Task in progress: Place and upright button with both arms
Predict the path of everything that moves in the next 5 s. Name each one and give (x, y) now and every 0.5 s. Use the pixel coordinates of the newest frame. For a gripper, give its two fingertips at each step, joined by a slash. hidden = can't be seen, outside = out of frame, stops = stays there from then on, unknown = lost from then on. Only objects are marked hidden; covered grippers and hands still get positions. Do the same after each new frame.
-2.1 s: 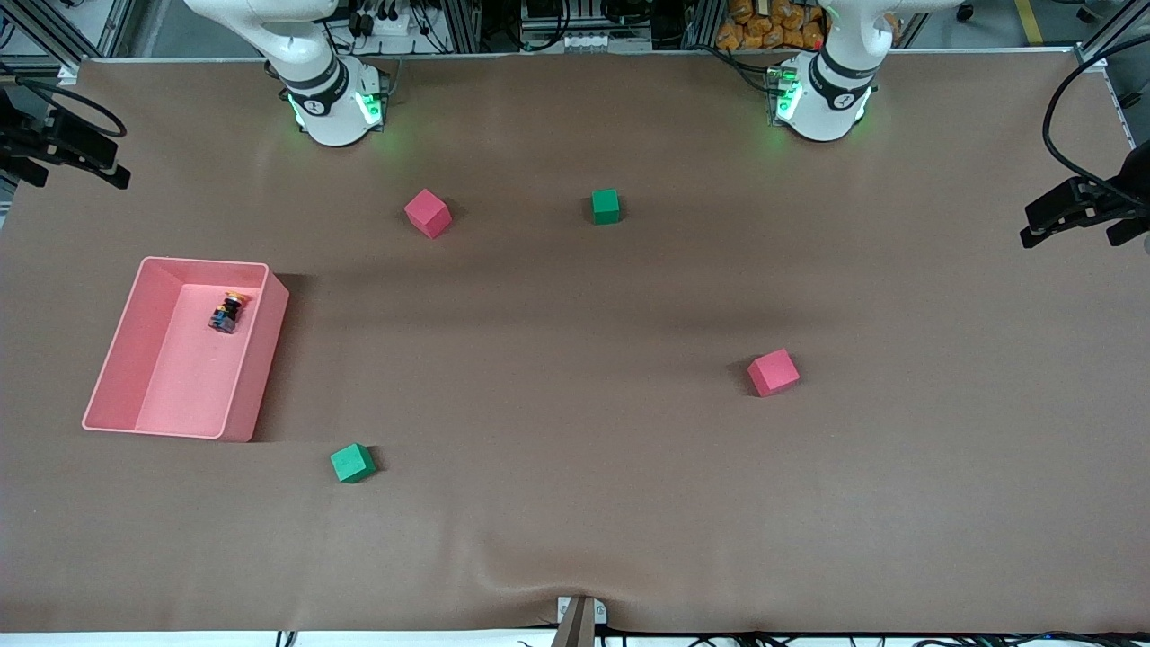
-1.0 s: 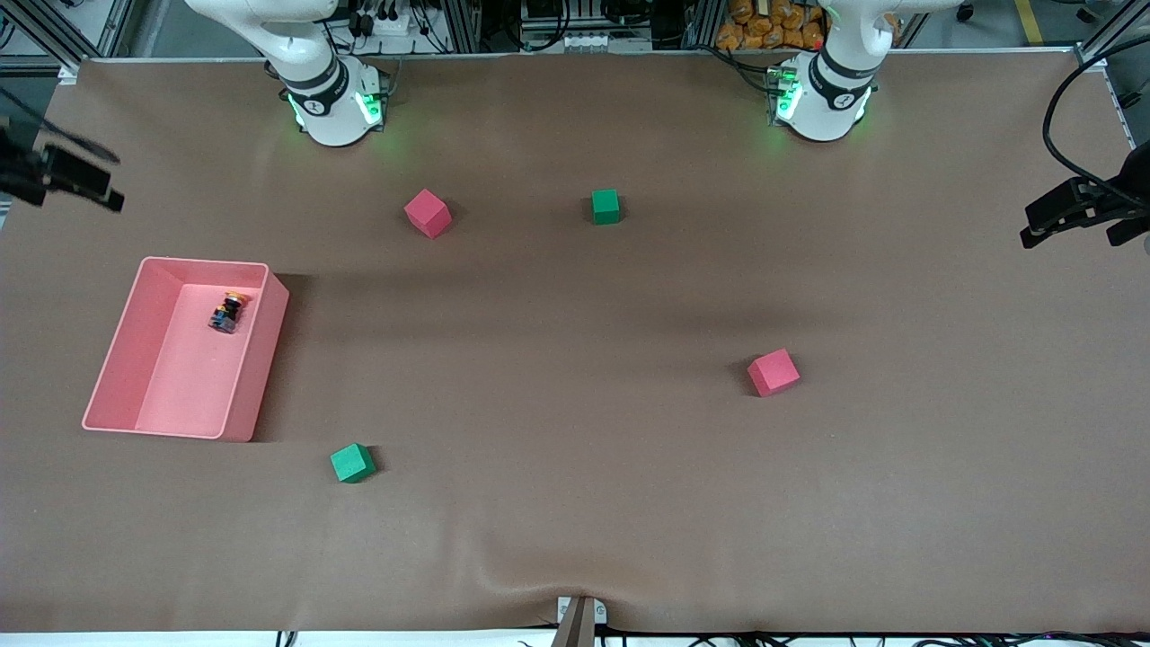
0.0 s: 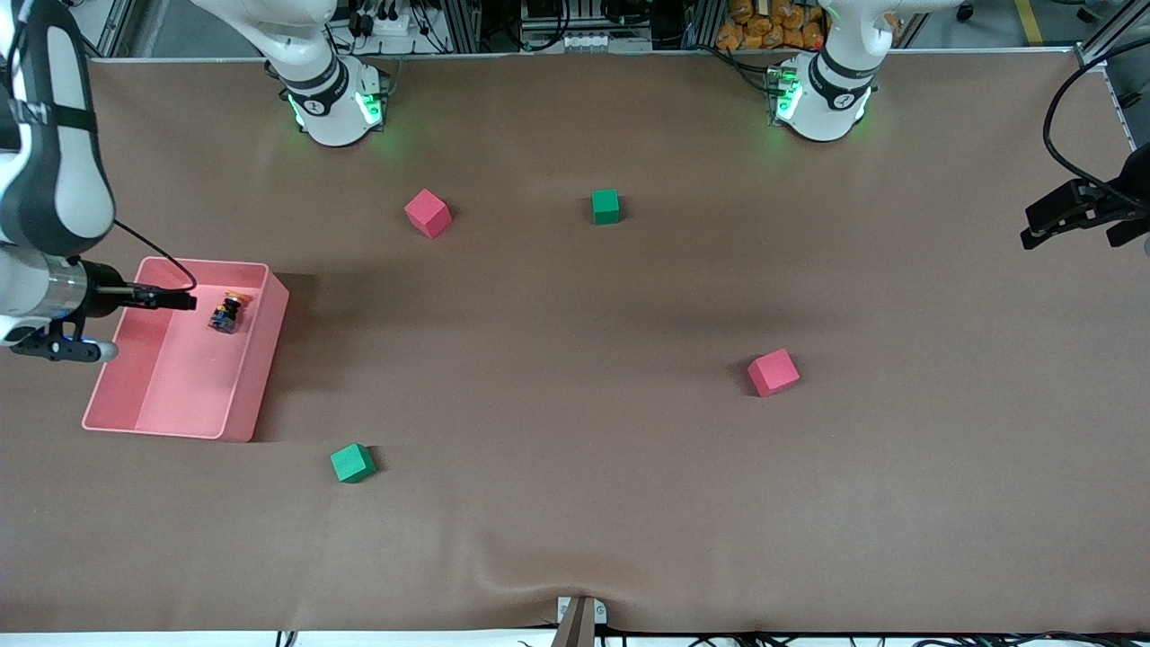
black push button with orange cap: (228, 313) (228, 313) (228, 313) (228, 313) (228, 313) (221, 317) (190, 330) (219, 365) (329, 371) (452, 359) (521, 350)
robot's right gripper: (140, 298)/(191, 303) (167, 310)/(213, 316) (192, 313)/(235, 317) (204, 310)/(246, 314) (214, 304)/(251, 306) (223, 308)/(238, 309) (187, 323)/(203, 319) (195, 364)/(211, 352) (299, 387)/(310, 370) (463, 361)/(465, 343) (530, 350)/(526, 333)

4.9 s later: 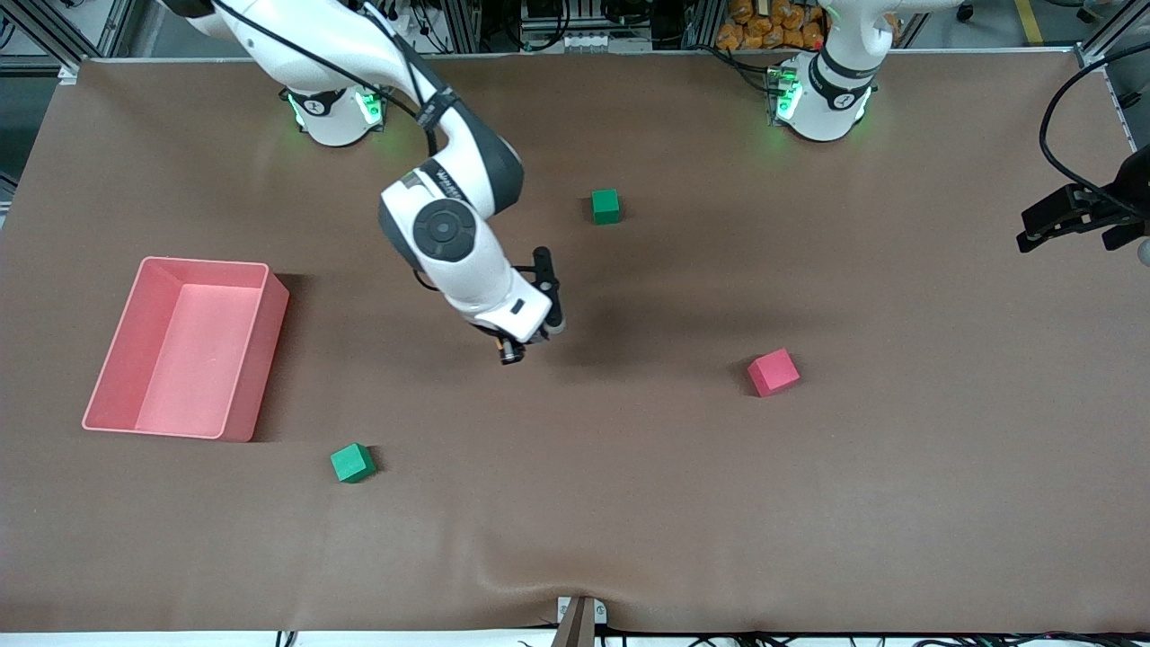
black push button with orange cap: (510, 350) (552, 350) (573, 349) (571, 356) (566, 355) (562, 364) (564, 368) stops
robot's left gripper: (1024, 246)/(1103, 243) (1023, 246)/(1103, 243) (1024, 246)/(1103, 243) (1022, 246)/(1101, 243) (1017, 250)/(1096, 246) (1005, 255)/(1082, 253) (1003, 256)/(1080, 254) (1003, 256)/(1080, 254) (987, 256)/(1064, 256) (913, 271)/(982, 278) (854, 293)/(920, 309)
robot's right gripper: (516, 350)/(513, 333) (556, 356)/(549, 341) (578, 356)/(567, 345) (575, 364)/(566, 351) (567, 361)/(565, 346) (555, 367)/(555, 352) (559, 373)/(560, 358) (565, 377)/(564, 348) (565, 388)/(564, 343) (496, 413)/(510, 362) (324, 439)/(372, 390)

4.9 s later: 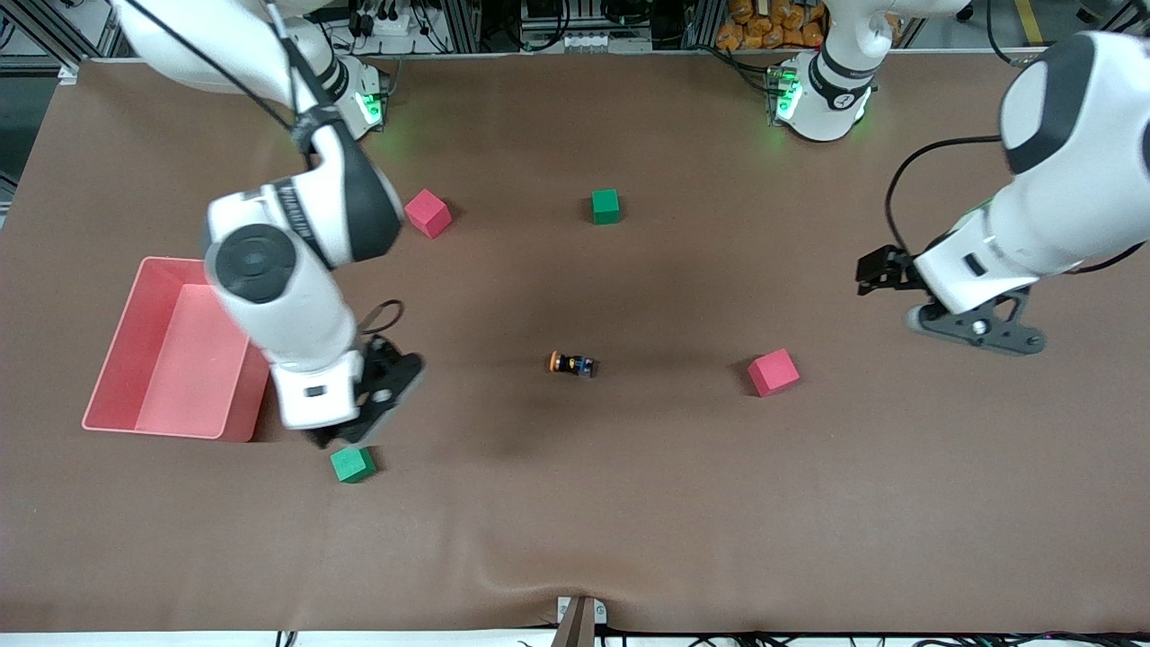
robot's left gripper: (862, 290)/(929, 306) (809, 313)/(870, 337) (776, 319)/(827, 358) (758, 338)/(791, 390) (698, 338)/(714, 392) (647, 346)/(654, 398) (592, 314)/(593, 360) (585, 320)/(582, 363) (582, 334)/(575, 376) stops
robot's right gripper: (341, 437)/(386, 387) (203, 420)/(270, 381) (88, 351)/(168, 323) (54, 272)/(136, 263) (60, 236)/(135, 245) (30, 225)/(102, 241) (41, 226)/(111, 241) (48, 236)/(113, 249) (39, 229)/(102, 244) (38, 228)/(101, 243) (47, 221)/(110, 235)

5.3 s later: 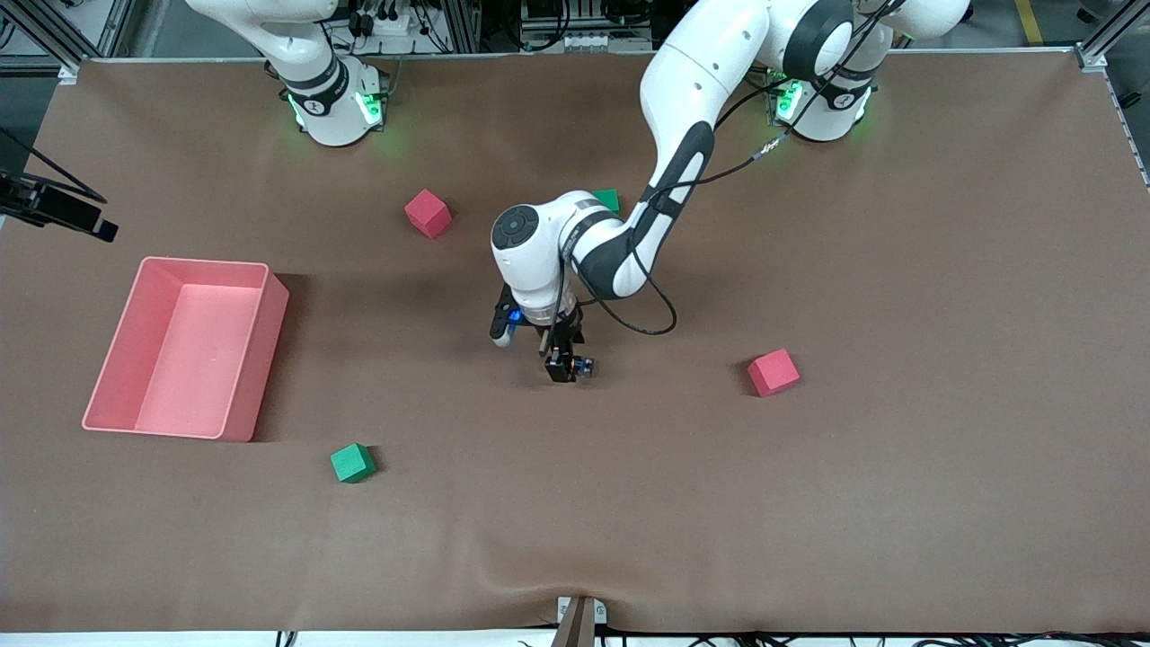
black push button with orange cap: (571, 365) (571, 365) (571, 365) (571, 369) (568, 374) (562, 394) (554, 395) (555, 389) (570, 375) stops
robot's left gripper: (578, 343)/(571, 379) (577, 344)/(571, 380) (577, 351)/(570, 382) (576, 362)/(573, 376) (572, 367)/(570, 383) (566, 388)/(568, 406) (562, 407)/(568, 425) (556, 388)/(565, 404) (574, 375)/(585, 390) (567, 366)/(578, 381) (567, 364)/(578, 379)

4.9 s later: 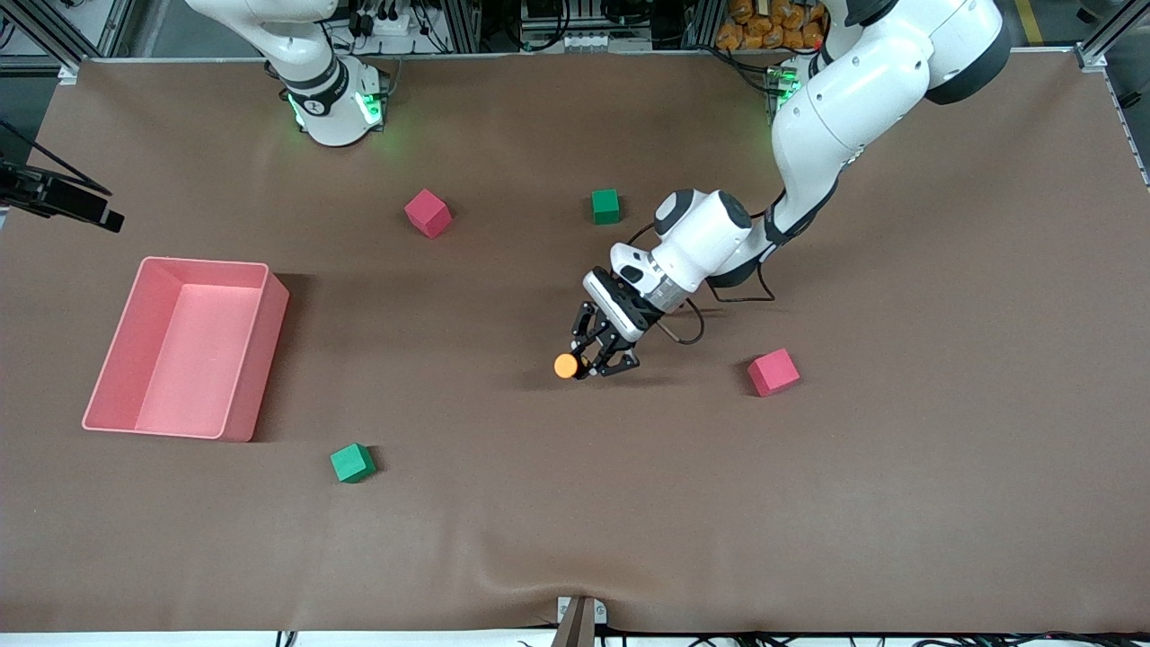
black push button with orange cap: (568, 367) (570, 367) (564, 363) (560, 357) (555, 352) (553, 351) (549, 352) (552, 347) stops
robot's left gripper: (568, 365)/(579, 379) (577, 370)/(586, 385) (563, 359)/(573, 374) (559, 351)/(568, 366) (555, 346)/(562, 362) (552, 345)/(559, 361) (548, 346)/(555, 361) (547, 338)/(563, 374) (546, 338)/(568, 381) (546, 327)/(568, 371) (570, 297)/(590, 342)

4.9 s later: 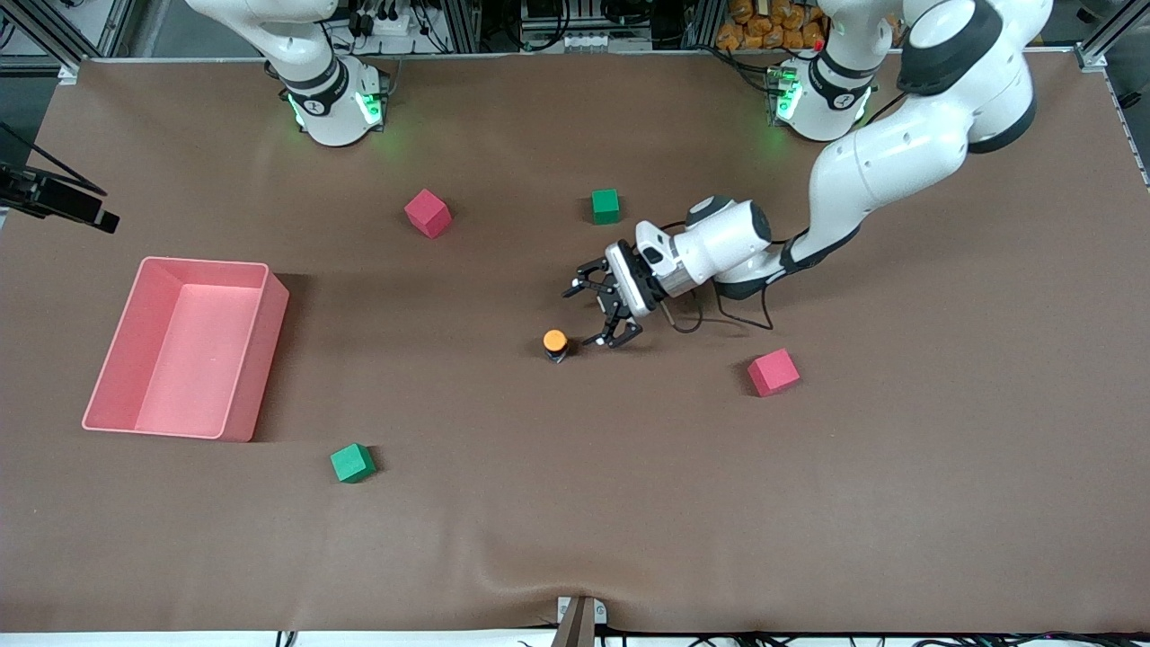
robot's left gripper: (563, 300)/(582, 344) (592, 302)/(613, 348) (686, 309)/(719, 358) (741, 314)/(780, 364) (810, 319)/(859, 366) (856, 321)/(915, 363) (924, 308)/(997, 339) (951, 299)/(1030, 323) (965, 271)/(1048, 278) (1021, 250)/(1108, 248) (1012, 215)/(1091, 206)

